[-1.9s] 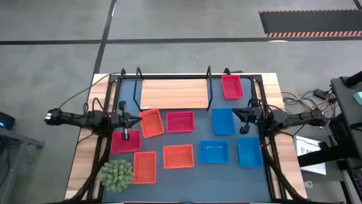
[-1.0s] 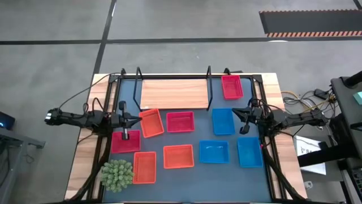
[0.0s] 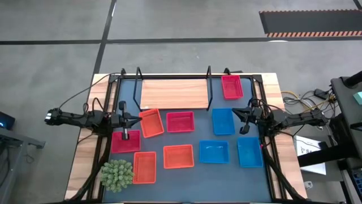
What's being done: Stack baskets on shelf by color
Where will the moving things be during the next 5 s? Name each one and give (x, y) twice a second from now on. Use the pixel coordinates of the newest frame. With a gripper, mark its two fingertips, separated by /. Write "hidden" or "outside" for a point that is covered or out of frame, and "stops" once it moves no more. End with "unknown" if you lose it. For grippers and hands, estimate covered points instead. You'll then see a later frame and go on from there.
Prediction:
robot's left gripper: (142, 119)/(142, 119) (142, 119)/(142, 119) (142, 119)/(142, 119) (142, 119)/(142, 119) (142, 119)/(142, 119) (136, 114)/(136, 114) (127, 106)/(127, 106) (127, 106)/(127, 106) (129, 107)/(129, 107) stops
robot's right gripper: (230, 111)/(230, 111) (230, 111)/(230, 111) (230, 111)/(230, 111) (230, 111)/(230, 111) (230, 111)/(230, 111) (230, 111)/(230, 111) (230, 110)/(230, 110) (227, 114)/(227, 114) (213, 125)/(213, 125) (199, 129)/(199, 129) (194, 124)/(192, 120)

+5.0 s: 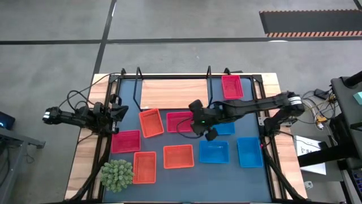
pink-red plastic basket: (180, 122) (180, 122) (181, 122) (183, 121) (179, 106) (174, 91) (173, 90) stops
robot's right gripper: (194, 124)/(192, 120) (196, 123)/(192, 120) (196, 122)/(193, 120) (194, 125)/(194, 125) (193, 122)/(192, 122) (177, 99)/(177, 99) (173, 98)/(173, 97) (173, 98)/(174, 94) (169, 91)/(169, 91) (171, 92)/(171, 92) (169, 94)/(169, 94)

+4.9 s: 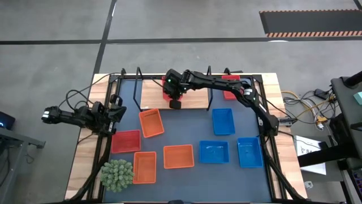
robot's left gripper: (128, 109)/(128, 109) (128, 109)/(128, 109) (128, 109)/(128, 109) (129, 110)/(129, 110) (132, 111)/(132, 111) (137, 103)/(137, 104) (169, 126)/(169, 126) (167, 141)/(167, 141) (160, 143)/(160, 143) (156, 132)/(157, 136) (157, 132)/(158, 137)
robot's right gripper: (169, 95)/(169, 95) (172, 96)/(172, 96) (171, 100)/(171, 100) (171, 102)/(171, 102) (184, 122)/(184, 122) (196, 126)/(196, 126) (204, 123)/(204, 123) (212, 122)/(212, 122) stops

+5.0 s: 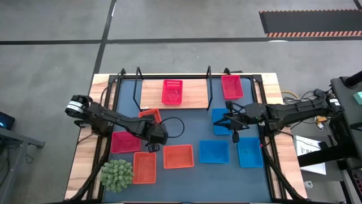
orange plastic basket: (151, 123) (152, 122) (155, 121) (154, 100) (153, 85) (153, 89) (152, 92) stops
robot's left gripper: (157, 132)/(158, 137) (157, 135)/(157, 135) (157, 132)/(157, 133) (160, 107)/(160, 107) (155, 94)/(155, 94) (157, 99)/(157, 99) (154, 102)/(154, 102) (154, 101)/(154, 103) (162, 99)/(163, 100) (147, 102)/(147, 102) (143, 102)/(143, 102)

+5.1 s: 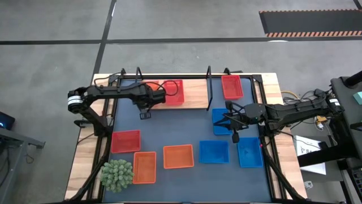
robot's left gripper: (145, 102)/(145, 102) (165, 105)/(165, 105) (182, 136)/(182, 136) (182, 139)/(182, 139) (181, 135)/(181, 135) (182, 135)/(182, 135) (183, 134)/(183, 134) (183, 134)/(183, 134) (177, 128)/(177, 128) (169, 126)/(169, 126) (169, 126)/(169, 126)
robot's right gripper: (213, 124)/(213, 124) (213, 124)/(213, 124) (210, 126)/(210, 126) (204, 129)/(203, 126) (213, 134)/(212, 131) (222, 141)/(221, 138) (219, 145)/(218, 142) (219, 146)/(218, 141) (220, 139)/(221, 135) (226, 140)/(225, 135) (223, 137)/(222, 133)

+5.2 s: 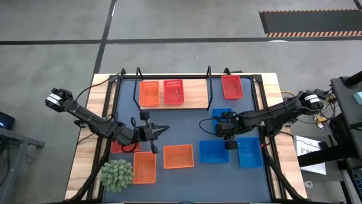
blue plastic basket: (223, 121) (221, 122) (213, 126) (203, 104) (197, 88) stops
robot's left gripper: (169, 126)/(169, 126) (169, 127)/(169, 127) (169, 126)/(169, 126) (169, 126)/(169, 126) (169, 126)/(169, 126) (169, 126)/(169, 126) (170, 126)/(170, 126) (188, 124)/(188, 124) (199, 109)/(199, 109) (199, 103)/(200, 104) (199, 96)/(200, 101)
robot's right gripper: (222, 135)/(221, 131) (221, 136)/(221, 134) (218, 139)/(218, 139) (195, 114)/(195, 114) (196, 99)/(196, 99) (196, 100)/(196, 98) (199, 107)/(199, 102) (206, 135)/(206, 134) (212, 144)/(212, 144) stops

